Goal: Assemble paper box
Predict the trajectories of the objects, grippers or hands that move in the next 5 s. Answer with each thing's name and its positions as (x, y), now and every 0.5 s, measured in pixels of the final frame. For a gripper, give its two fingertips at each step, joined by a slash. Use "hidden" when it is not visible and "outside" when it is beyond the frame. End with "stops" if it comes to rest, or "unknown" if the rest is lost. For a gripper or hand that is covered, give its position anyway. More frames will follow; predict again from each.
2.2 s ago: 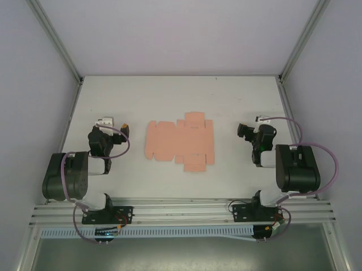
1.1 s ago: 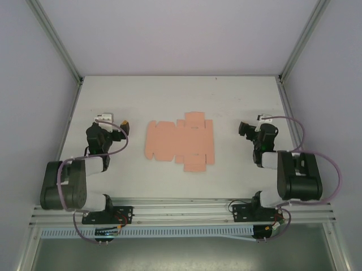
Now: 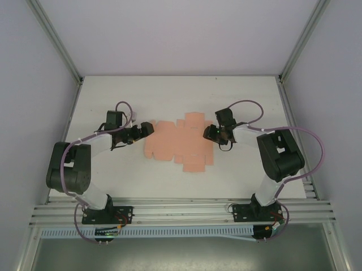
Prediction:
salmon-pink paper box: (181, 142) (182, 142) (183, 141) (182, 127) (185, 125) (189, 123) (191, 124) (188, 134) (185, 142) (180, 147) (179, 146)
robot's left gripper: (142, 134)/(154, 128) (151, 136)/(160, 131) (161, 133)/(164, 132) (161, 121)/(161, 121) (153, 117)/(153, 117) (152, 119)/(152, 119) (131, 129)/(146, 123) (131, 136)/(146, 130) (140, 124)/(154, 119) (157, 112)/(166, 107) (161, 119)/(170, 114)
robot's right gripper: (205, 135)/(212, 137) (207, 135)/(212, 138) (208, 136)/(212, 138) (207, 134)/(214, 136) (214, 126)/(219, 125) (215, 126)/(215, 126) (218, 130)/(218, 130) (212, 120)/(212, 120) (195, 116)/(195, 116) (188, 123)/(188, 123) (187, 121)/(187, 121)

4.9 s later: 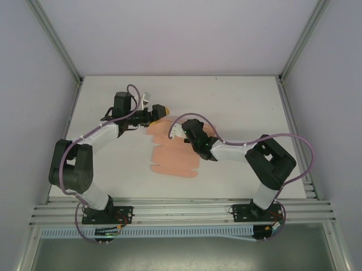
salmon-pink paper box: (179, 146) (178, 148) (176, 149) (177, 147) (178, 144) (178, 143) (179, 144) (179, 145) (179, 143) (181, 140) (184, 136)
robot's left gripper: (161, 117)/(170, 111) (168, 121)/(174, 117) (171, 122)/(171, 121) (156, 122)/(169, 118) (129, 143)/(145, 136) (142, 137)/(156, 132) (154, 136)/(165, 134) (162, 136)/(168, 134) (154, 134)/(169, 132) (138, 126)/(155, 126) (140, 111)/(157, 113)
robot's right gripper: (188, 122)/(188, 122) (184, 122)/(184, 122) (186, 125)/(186, 125) (188, 124)/(188, 124) (194, 121)/(194, 121) (193, 123)/(193, 123) (193, 124)/(193, 124) (191, 123)/(191, 123) (193, 123)/(193, 123) (196, 114)/(196, 114) (190, 111)/(190, 111)

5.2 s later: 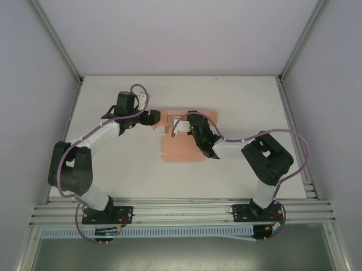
salmon-pink paper box: (185, 134) (186, 137) (187, 139) (188, 139) (188, 139) stops
robot's left gripper: (145, 110)/(159, 113) (160, 116)/(161, 117) (161, 120)/(161, 120) (161, 119)/(161, 119) (166, 125)/(166, 125) (172, 130)/(174, 132) (157, 125)/(172, 132) (141, 126)/(154, 126) (164, 133)/(174, 136) (163, 132)/(174, 135) (172, 125)/(180, 128)
robot's right gripper: (190, 111)/(190, 111) (191, 114)/(191, 114) (199, 118)/(199, 115) (201, 116)/(201, 116) (200, 117)/(200, 117) (201, 122)/(201, 122) stops

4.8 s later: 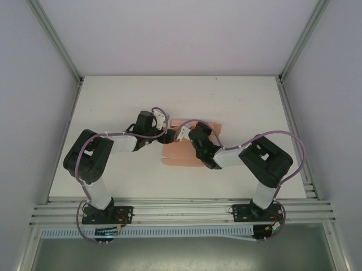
salmon-pink paper box: (191, 141) (189, 141) (188, 142) (188, 141) (189, 141) (189, 141) (189, 141) (185, 140) (180, 138) stops
robot's left gripper: (167, 128)/(177, 132) (173, 126)/(179, 128) (168, 129)/(174, 131) (173, 126)/(173, 126) (170, 127)/(177, 127) (166, 125)/(177, 126) (173, 127)/(174, 127) (167, 127)/(167, 127) (163, 123)/(163, 123) stops
robot's right gripper: (200, 123)/(200, 123) (200, 122)/(200, 122) (199, 122)/(199, 122) (201, 122)/(201, 122) (202, 122)/(202, 122) (201, 124)/(201, 124) (201, 125)/(201, 125) (198, 127)/(206, 115) (216, 106)/(239, 101) (201, 121)/(221, 114) (193, 118)/(213, 118)

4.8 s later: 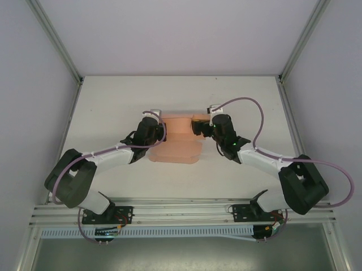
robot's right gripper: (195, 120)/(214, 116) (199, 116)/(219, 120) (214, 131)/(234, 134) (206, 131)/(225, 133) (191, 128)/(209, 126) (196, 125)/(215, 124) (232, 117)/(252, 121) (208, 124)/(223, 123) (193, 131)/(203, 127) (187, 133)/(197, 128) (192, 125)/(196, 123)

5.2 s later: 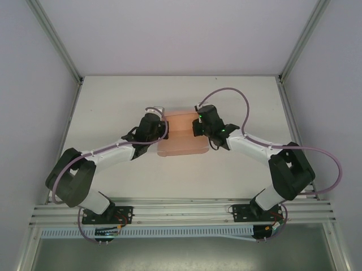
salmon-pink paper box: (182, 134) (187, 131) (182, 133) (181, 138) (179, 143) (173, 147) (176, 145) (177, 145) (177, 145) (176, 144) (165, 135)
robot's left gripper: (166, 121)/(166, 121) (168, 120)/(169, 120) (167, 121)/(168, 121) (167, 121)/(167, 121) (179, 123)/(179, 123) (172, 133)/(172, 133) (178, 129)/(179, 136) (183, 113)/(187, 132) (139, 88)/(159, 93) (114, 132)/(134, 127) (112, 132)/(132, 126)
robot's right gripper: (196, 121)/(197, 121) (200, 117)/(200, 117) (196, 121)/(207, 119) (185, 117)/(205, 111) (222, 114)/(244, 117) (231, 126)/(252, 130) (230, 127)/(251, 130) (225, 129)/(245, 130) (197, 131)/(211, 119) (176, 137)/(178, 121) (176, 131)/(177, 131)

